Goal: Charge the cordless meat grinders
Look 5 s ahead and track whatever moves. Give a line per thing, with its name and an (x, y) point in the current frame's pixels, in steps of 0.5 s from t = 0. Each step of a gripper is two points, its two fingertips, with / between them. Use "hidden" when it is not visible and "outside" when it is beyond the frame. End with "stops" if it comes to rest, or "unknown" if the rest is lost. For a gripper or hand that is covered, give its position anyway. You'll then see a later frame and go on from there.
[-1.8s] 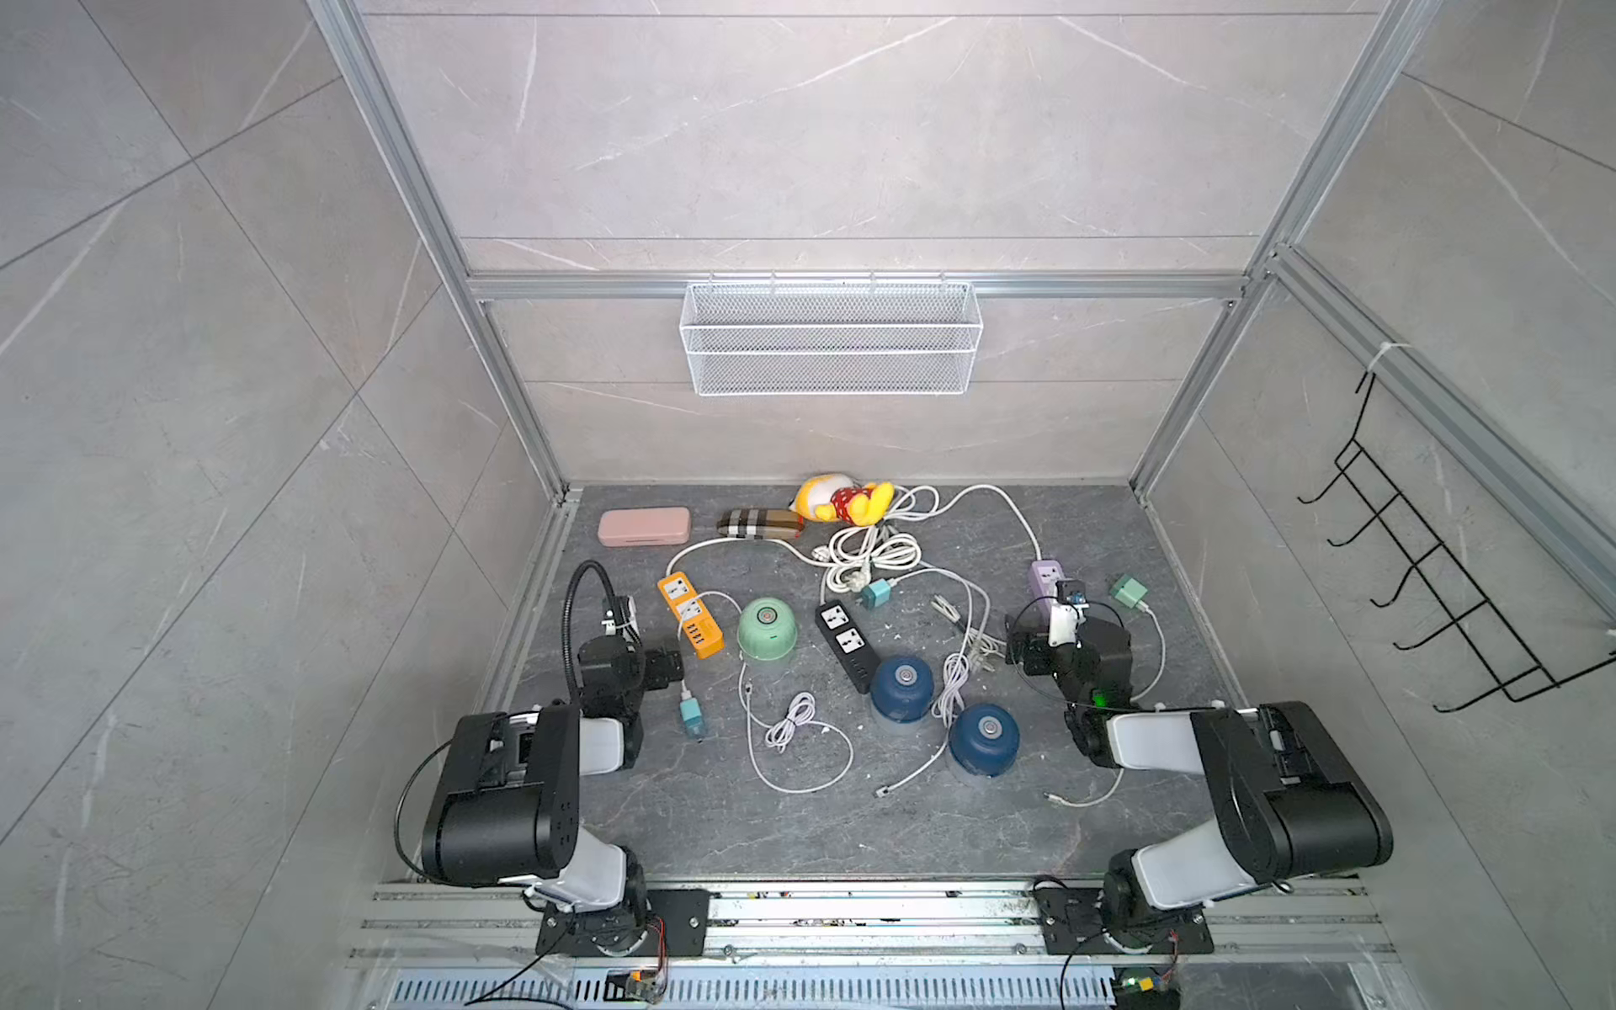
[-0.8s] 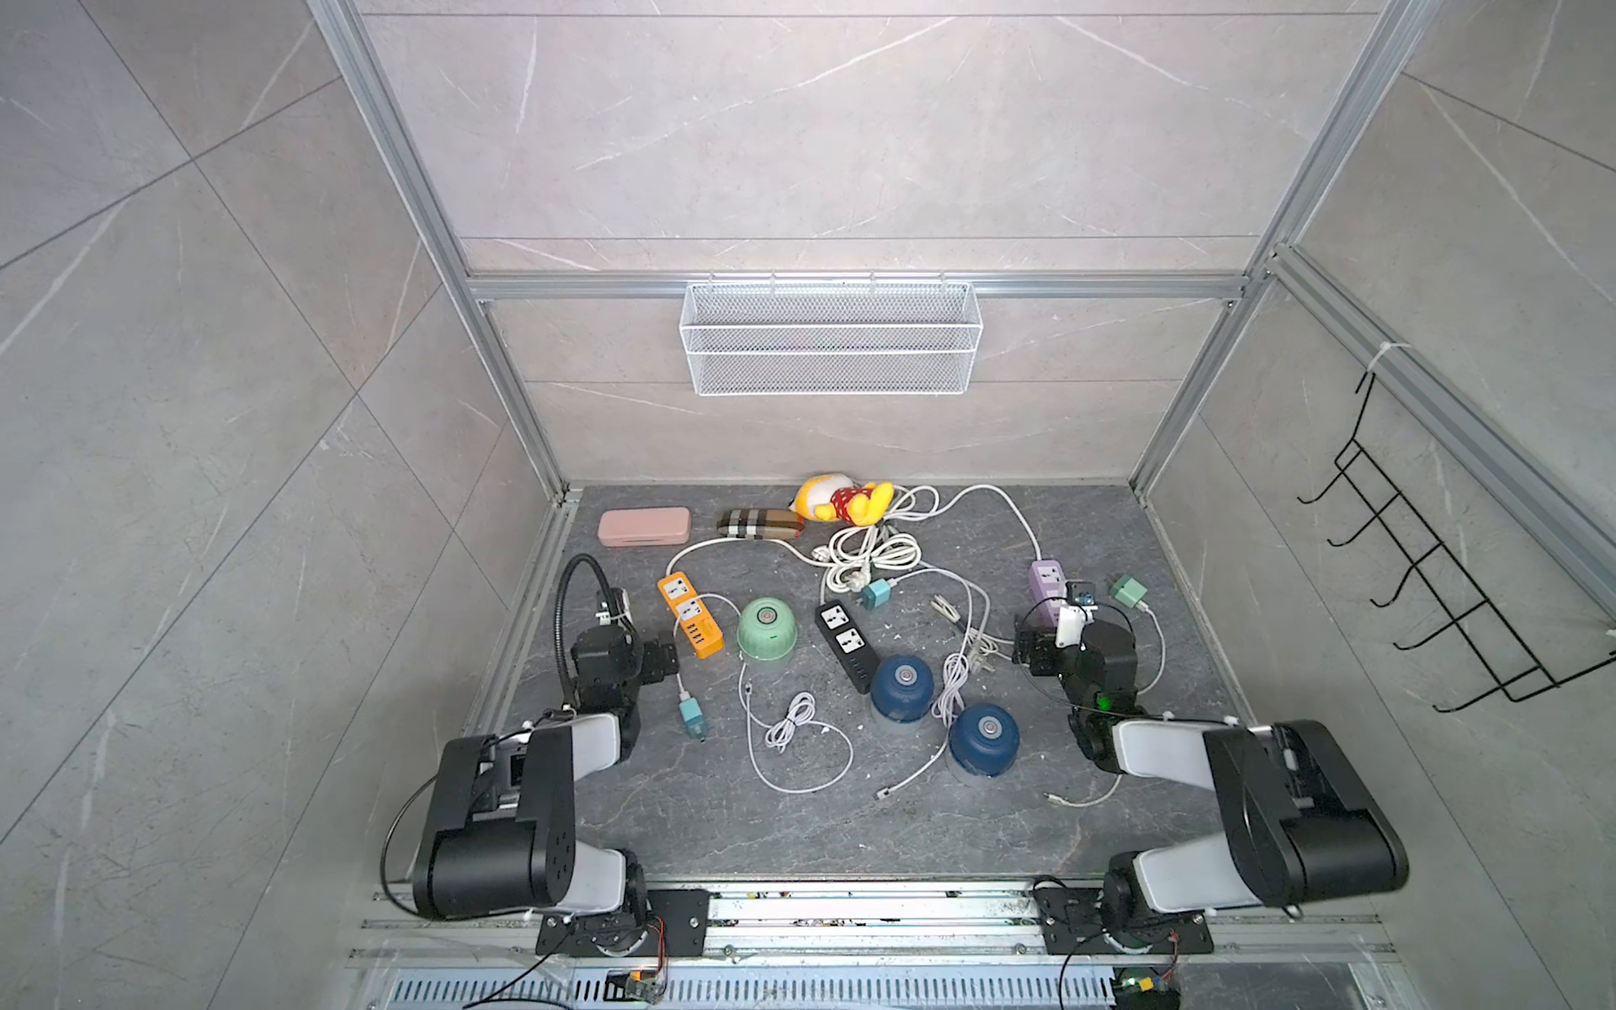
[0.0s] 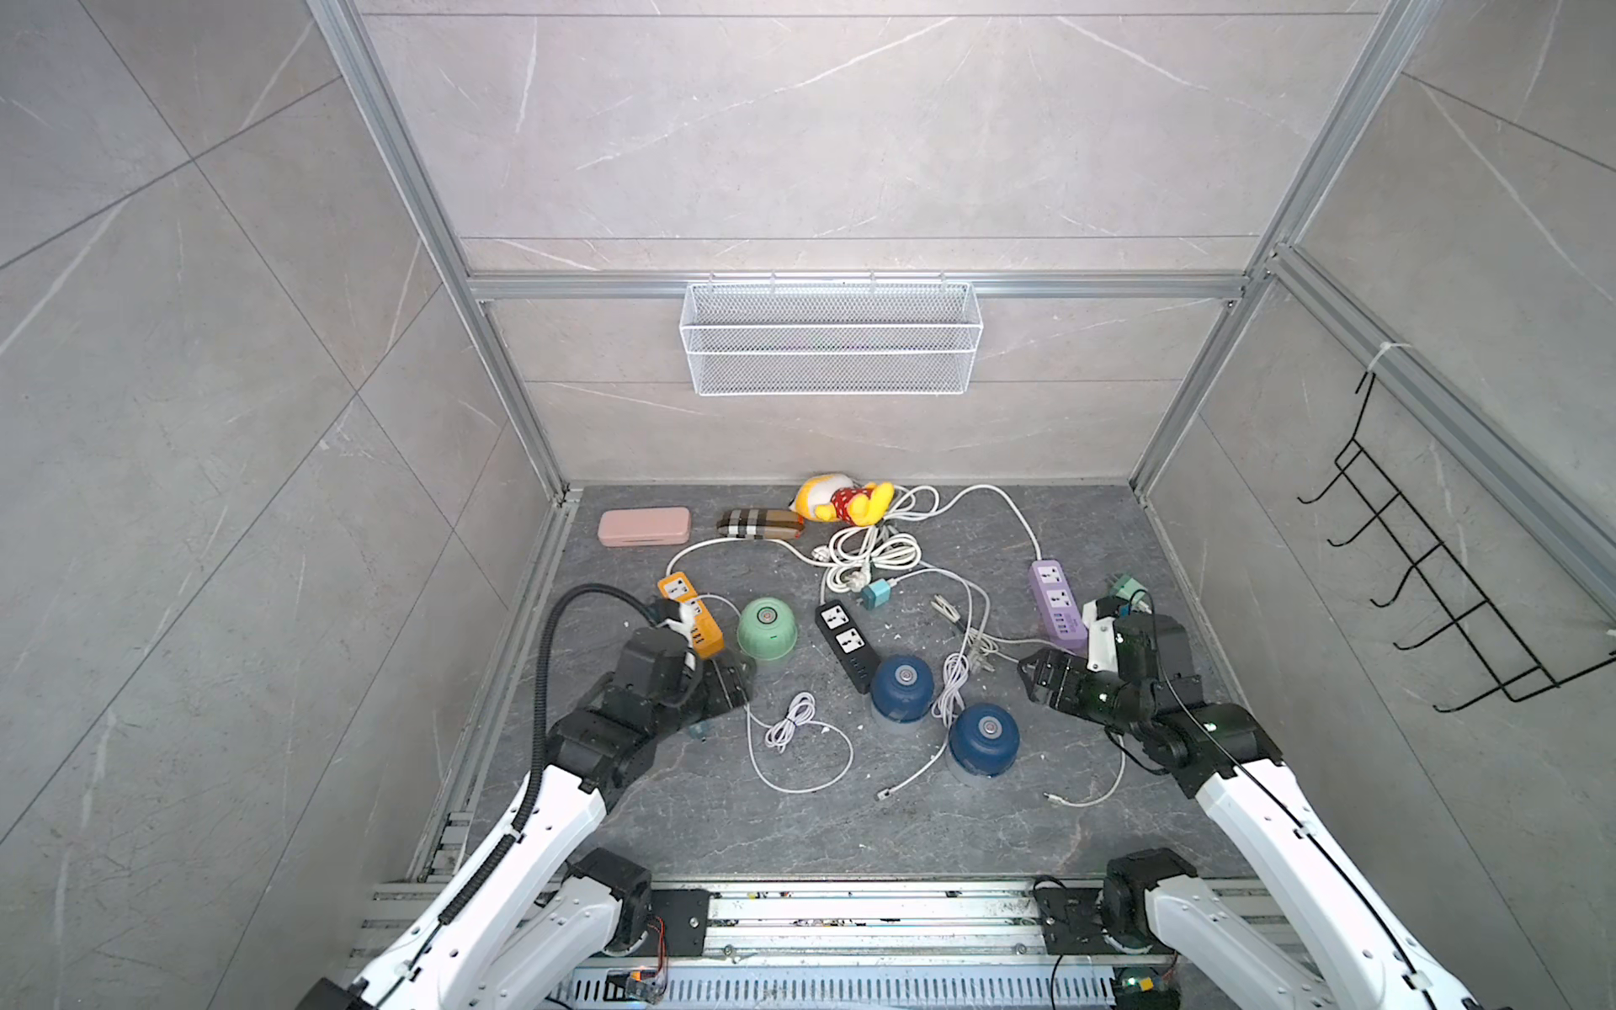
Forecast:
blue meat grinder with clear bowl: (901, 687) (901, 687) (901, 687) (899, 684) (891, 629) (901, 621) stops
blue meat grinder with clear bowl: (985, 740) (985, 740) (985, 740) (985, 740) (982, 737) (979, 737) (970, 742) (951, 752) (932, 763) (906, 769) (881, 770)
robot's left gripper: (707, 680)/(751, 663) (843, 749)/(887, 760) (907, 779)/(945, 796) (904, 772)/(931, 784) (885, 718)/(894, 720) (870, 708)/(911, 719) (828, 708)/(884, 724) (795, 715)/(852, 728) (787, 713)/(845, 724) (759, 704)/(818, 707) (754, 706)/(814, 708)
robot's right gripper: (1020, 666)/(1070, 682) (1025, 718)/(1071, 738) (1043, 776)/(1078, 796) (1023, 782)/(1064, 802) (1014, 763)/(1056, 783) (1015, 734)/(1077, 761) (962, 738)/(1030, 746) (945, 734)/(1014, 733) (932, 745)/(989, 735) (853, 776)/(906, 746) (851, 754)/(915, 725)

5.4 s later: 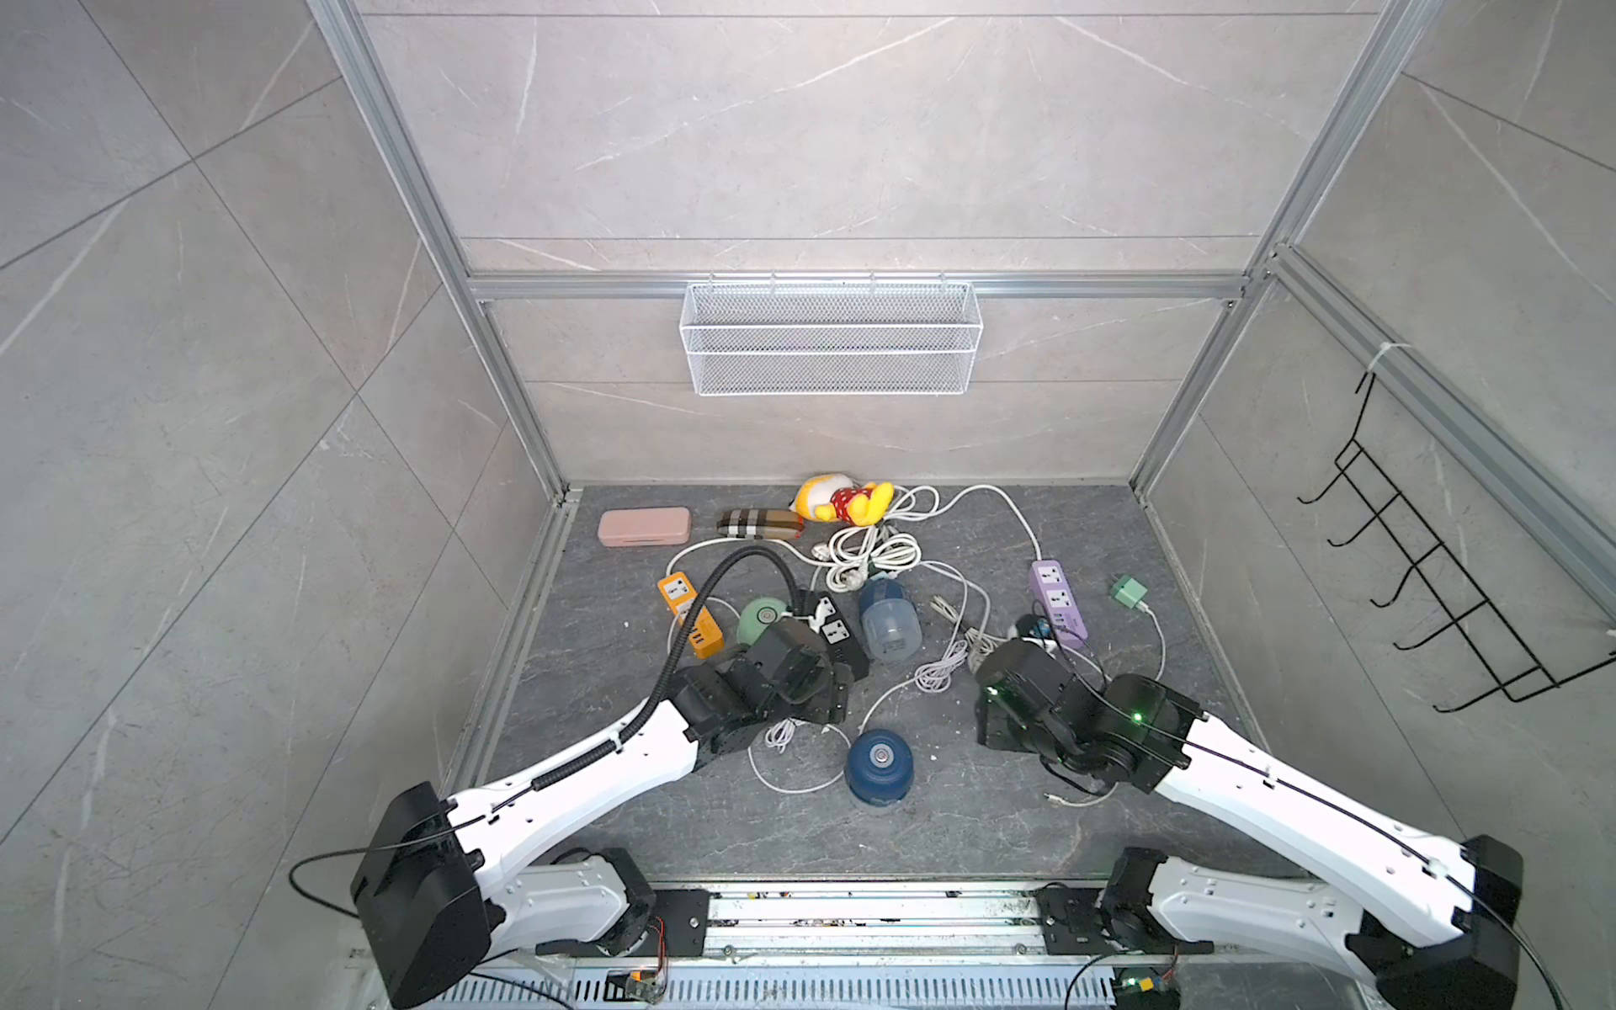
long white charging cable: (1081, 692) (1081, 692) (1081, 692) (1081, 692) (1079, 684) (1070, 663) (1055, 643) (1041, 629) stops
robot's left gripper: (798, 672)/(850, 682) (835, 673)/(886, 690) (835, 679)/(885, 697) (833, 684)/(883, 702) (835, 683)/(885, 702) (869, 627)/(920, 653) (901, 613)/(934, 608) (917, 607)/(930, 589) (930, 594)/(936, 581) (955, 586)/(960, 575) (957, 586)/(960, 577)
robot's right gripper: (976, 709)/(1019, 713) (1043, 773)/(1079, 797) (1056, 795)/(1076, 823) (1053, 791)/(1062, 809) (1058, 792)/(1059, 794) (1053, 688)/(1055, 690) (997, 632)/(999, 634) (966, 592)/(967, 594) (962, 567)/(962, 568) stops

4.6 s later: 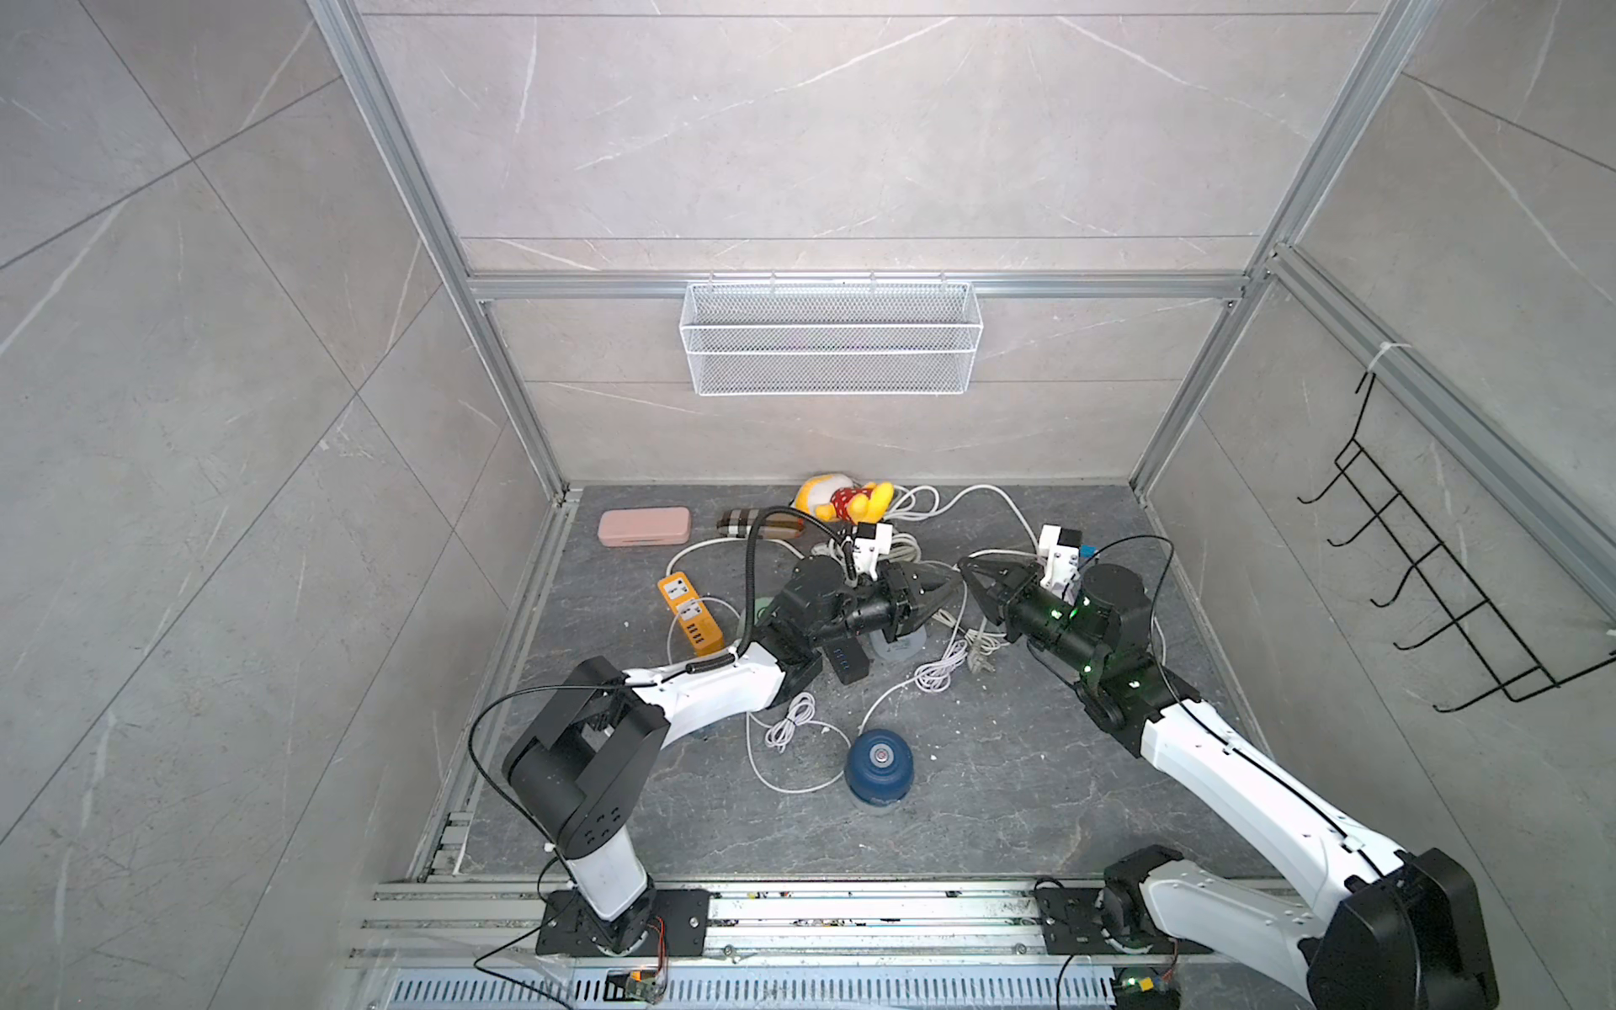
long white charging cable: (1035, 619) (1035, 619) (1035, 619) (1035, 621) (1031, 631) (1024, 646) (1019, 658) stops
robot's left gripper: (956, 588)/(960, 577) (957, 586)/(960, 577) (957, 584)/(958, 579) (958, 587)/(958, 585) (931, 614)/(932, 612) (878, 640)/(880, 639) (865, 670)/(867, 669) (862, 684)/(863, 684) stops
robot's right gripper: (959, 563)/(960, 564) (959, 566)/(959, 568) (961, 567)/(961, 569) (964, 573)/(964, 575) (965, 580)/(994, 616) (1000, 621)/(1048, 630) (925, 668)/(960, 650) (883, 712)/(899, 688) (879, 699)/(886, 687) (876, 702)/(884, 687) (874, 704)/(876, 699)

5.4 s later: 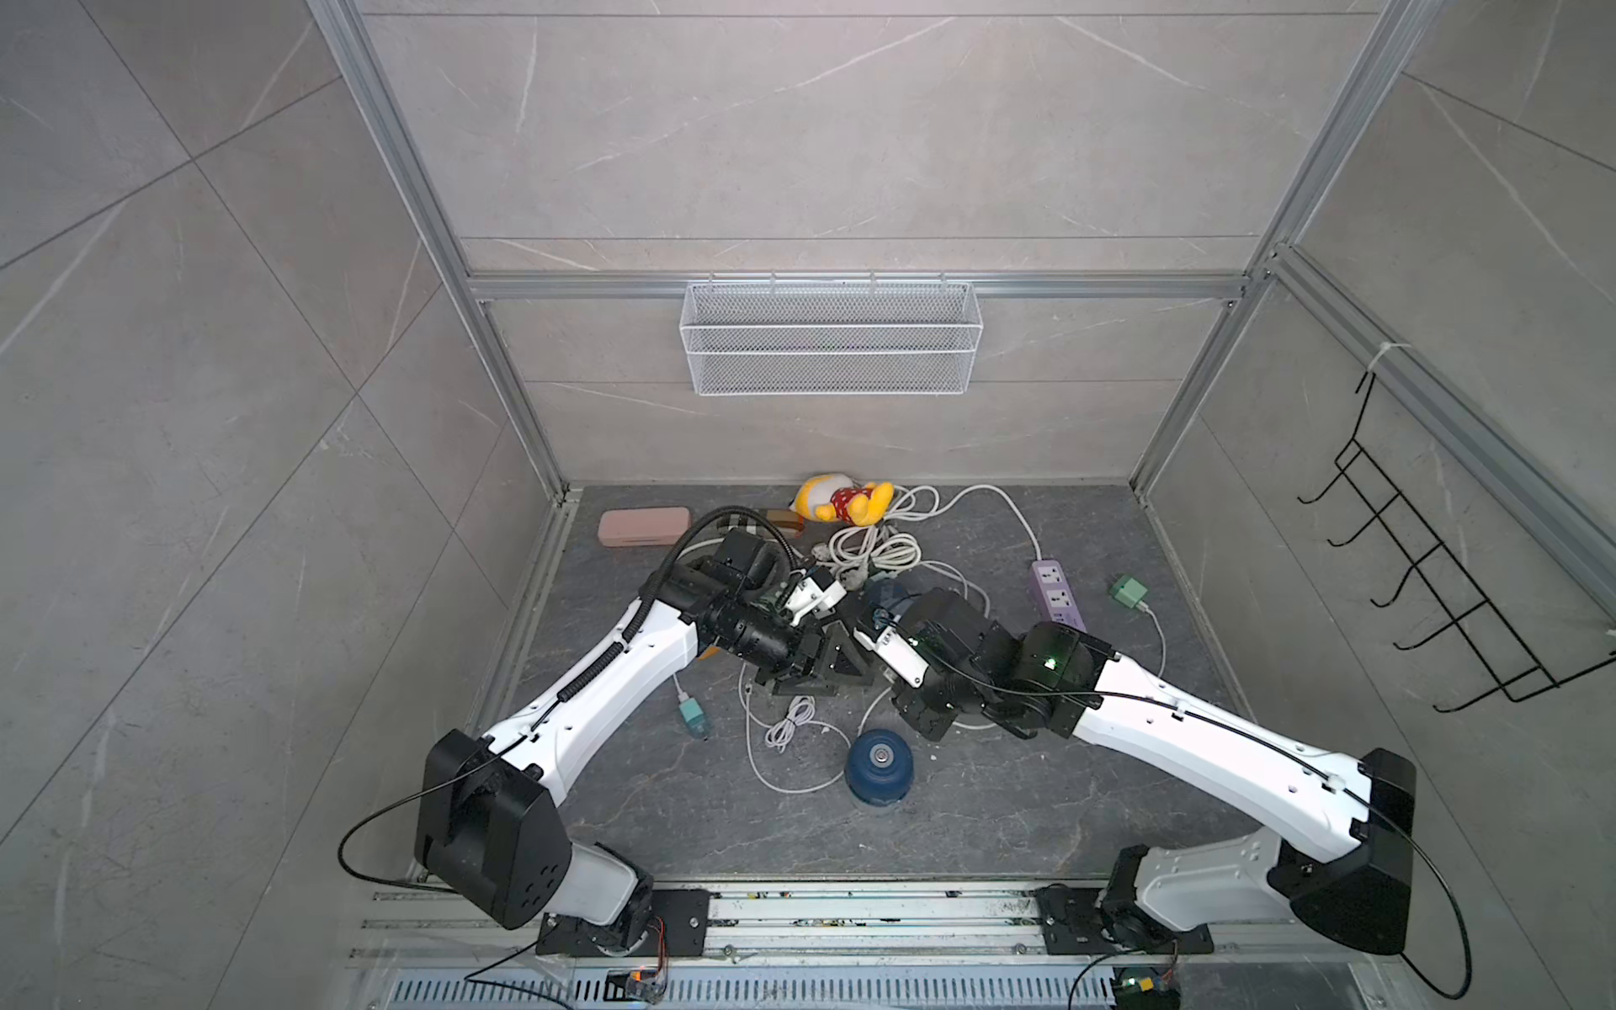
long white charging cable: (1020, 669) (1045, 682) stops
robot's left gripper: (838, 692)/(870, 682) (832, 732)/(880, 727) (819, 755)/(882, 757) (851, 742)/(911, 740) (910, 729)/(965, 723) (837, 723)/(892, 741) (807, 768)/(855, 804) (825, 771)/(872, 822) (851, 761)/(894, 819) (862, 750)/(907, 806) (861, 744)/(905, 789)
robot's right gripper: (897, 688)/(899, 685) (957, 734)/(960, 732) (945, 735)/(948, 734) (951, 736)/(954, 735) (969, 739)/(972, 738) (965, 760)/(968, 760) (948, 767)/(952, 766) (934, 759)/(938, 758) (927, 761)/(931, 760) (913, 762)/(916, 761) (911, 760)/(914, 759)

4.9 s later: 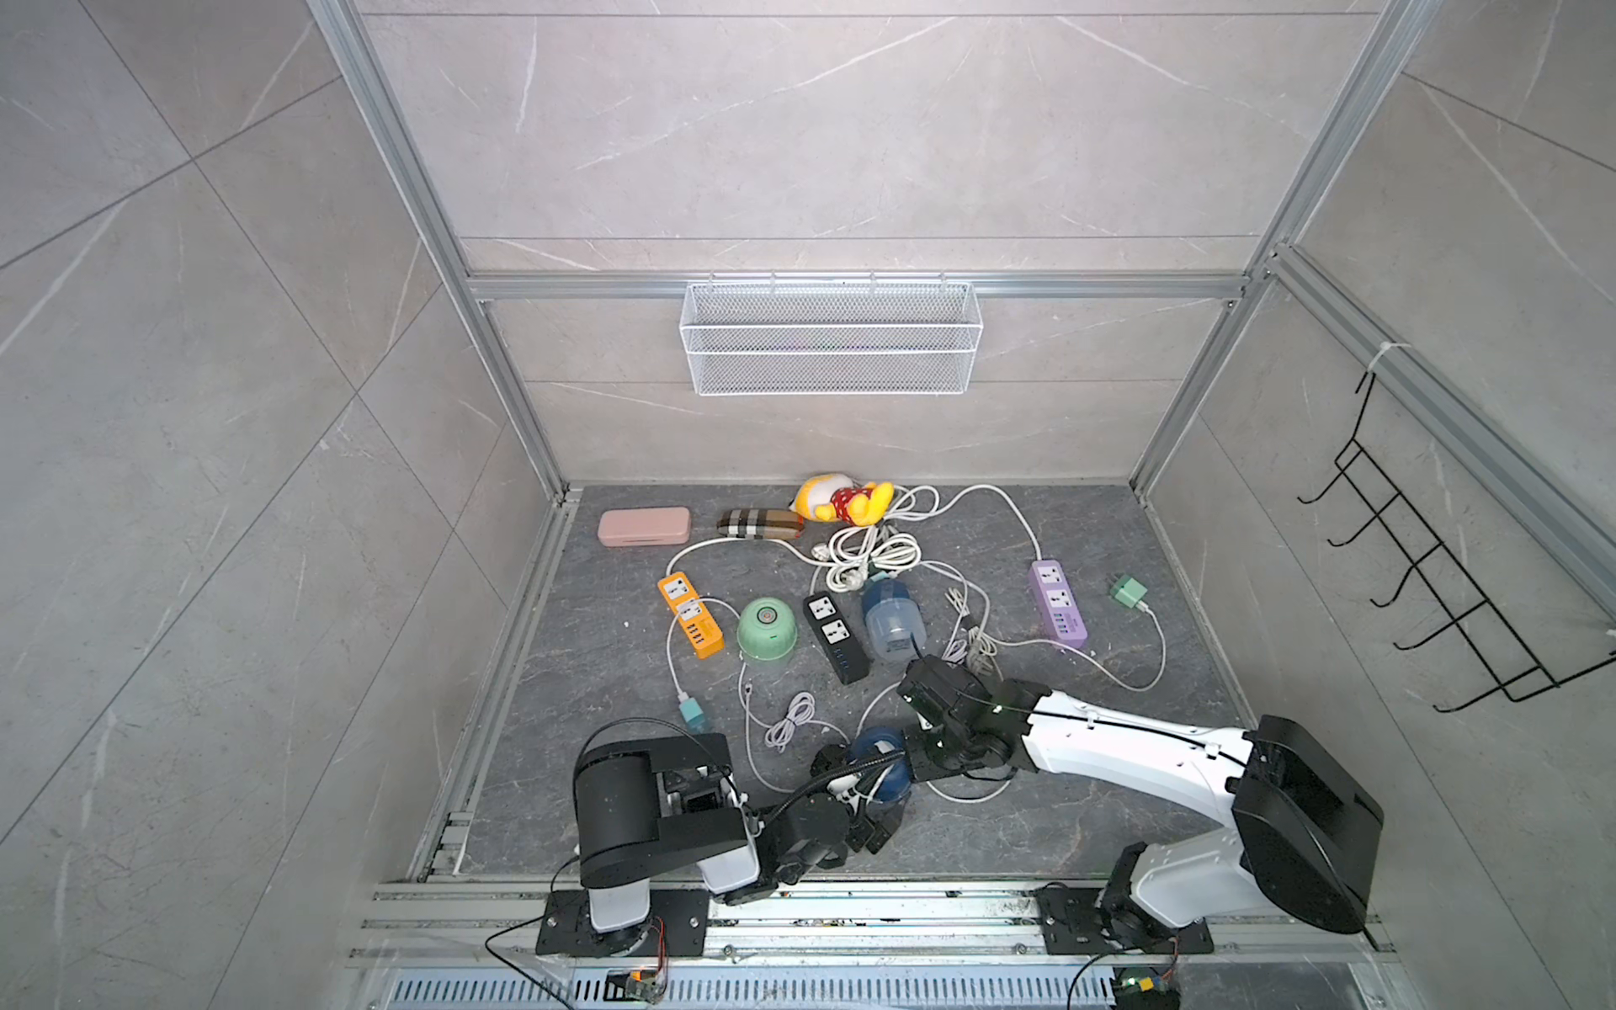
blue meat grinder with clear bowl: (881, 768) (873, 724) (869, 693) (869, 689) (869, 689) (869, 689) (869, 690) (871, 692) (873, 695) stops
robot's left gripper: (861, 745)/(906, 793) (852, 718)/(896, 762) (843, 660)/(884, 711) (844, 663)/(878, 720) (844, 663)/(878, 720) (843, 663)/(877, 721) (843, 662)/(877, 719) (847, 668)/(880, 726) (850, 673)/(882, 732) stops
robot's right gripper: (911, 761)/(915, 760) (933, 746)/(936, 745) (938, 703)/(940, 701) (927, 717)/(929, 714) (921, 721)/(923, 718) (919, 723)/(921, 720) (917, 725)/(920, 722) (917, 726)/(919, 723) (920, 730)/(922, 727) (920, 727)/(922, 725) (912, 736)/(932, 714)

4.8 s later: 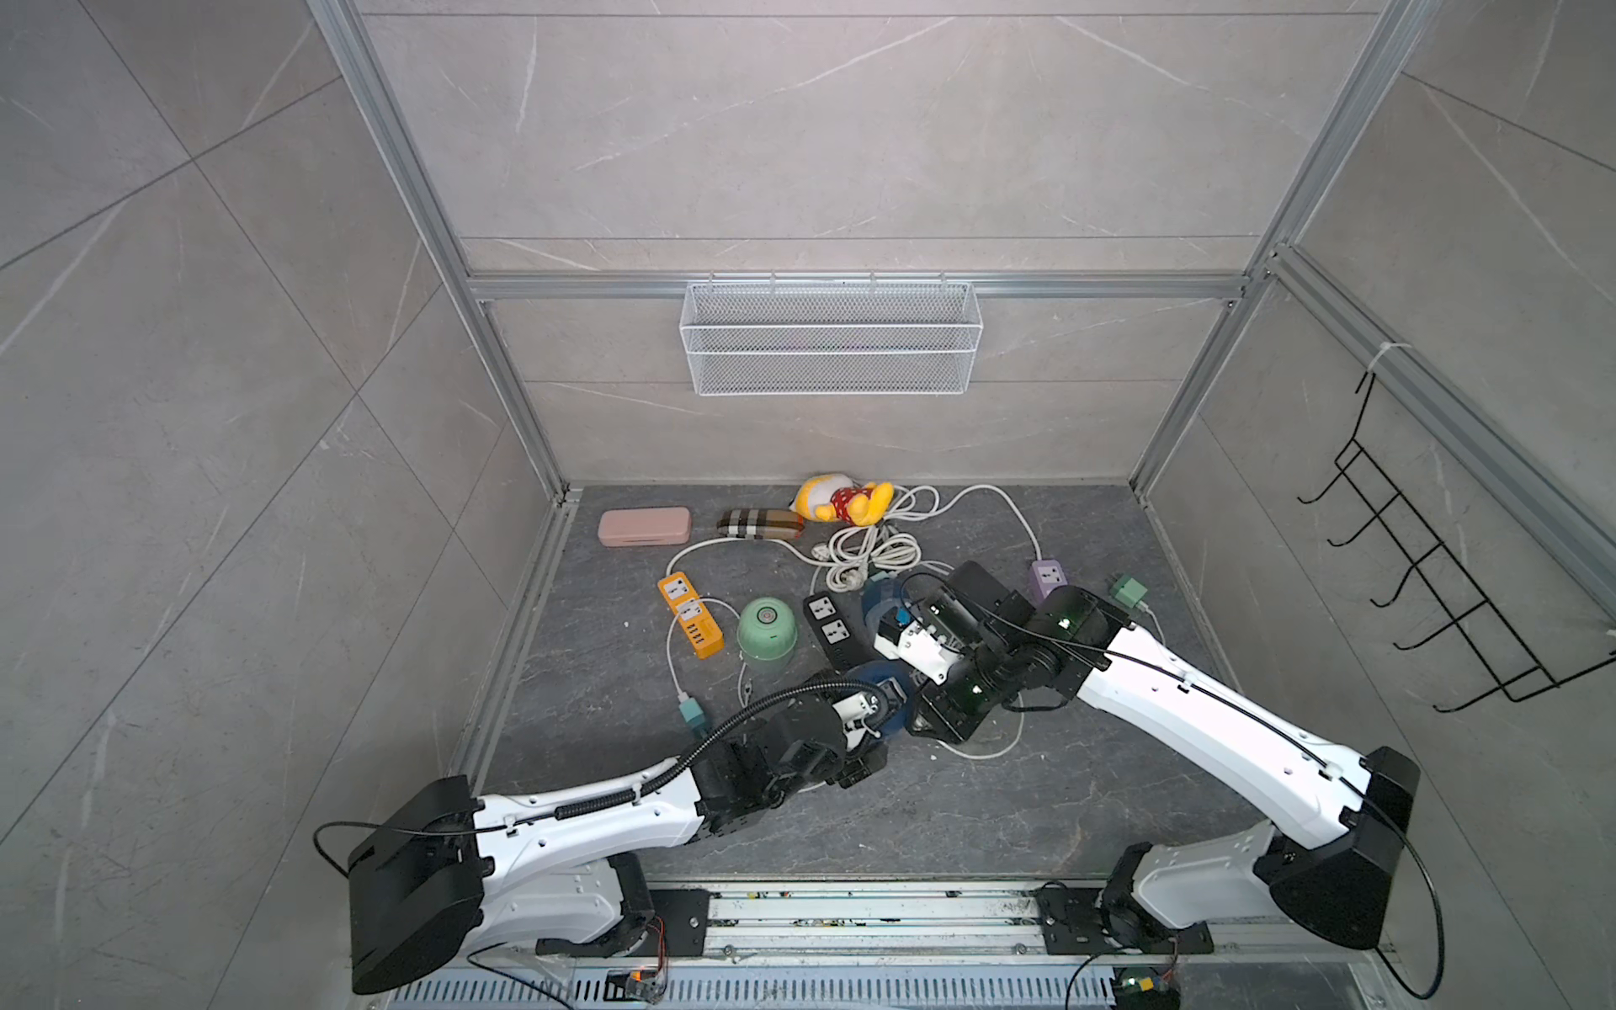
blue meat grinder with clear bowl: (879, 702) (881, 712) (941, 742) (1001, 739) (1025, 736) stops
long white charging cable: (1035, 677) (1038, 679) (1058, 686) (1071, 683) stops
robot's left gripper: (851, 677)/(886, 733) (853, 690)/(890, 742) (933, 722)/(970, 773) (1005, 716)/(1043, 771) (980, 732)/(1020, 792) (935, 712)/(989, 765) (842, 678)/(902, 707) (809, 683)/(869, 706) stops
robot's right gripper: (910, 731)/(923, 718) (955, 720)/(990, 695) (1012, 645)/(1068, 630) (1026, 640)/(1087, 628) (1010, 637)/(1086, 626) (1054, 572)/(1106, 599) (1106, 603)/(1152, 631) (1134, 586)/(1182, 612) (1116, 591)/(1159, 616) (1089, 602)/(1124, 623) (1101, 593)/(1144, 607)

